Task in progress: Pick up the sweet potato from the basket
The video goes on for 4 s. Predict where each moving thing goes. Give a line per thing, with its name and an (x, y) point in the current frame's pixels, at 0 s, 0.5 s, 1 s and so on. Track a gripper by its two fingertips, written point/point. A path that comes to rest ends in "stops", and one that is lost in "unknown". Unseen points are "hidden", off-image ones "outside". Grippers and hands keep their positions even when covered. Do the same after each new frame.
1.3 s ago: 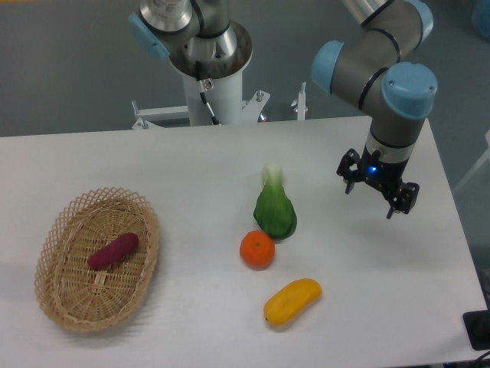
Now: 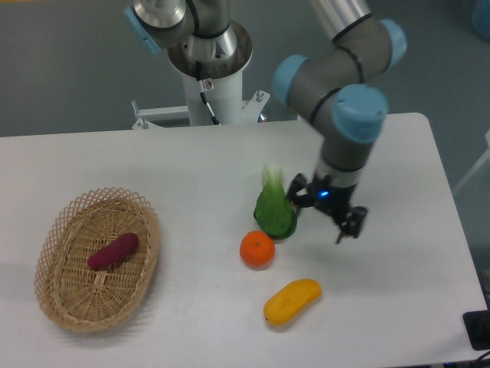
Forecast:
purple sweet potato: (113, 251) (113, 251) (113, 251) (113, 251) (113, 251) (133, 253) (153, 254) (208, 247) (307, 228)
gripper: (340, 238)/(301, 216) (241, 259)/(203, 236) (140, 252)/(105, 228) (121, 247)/(91, 223) (129, 254)/(100, 231) (119, 251)/(108, 244) (126, 251)/(120, 249) (219, 248)/(213, 247) (317, 226)/(311, 225)

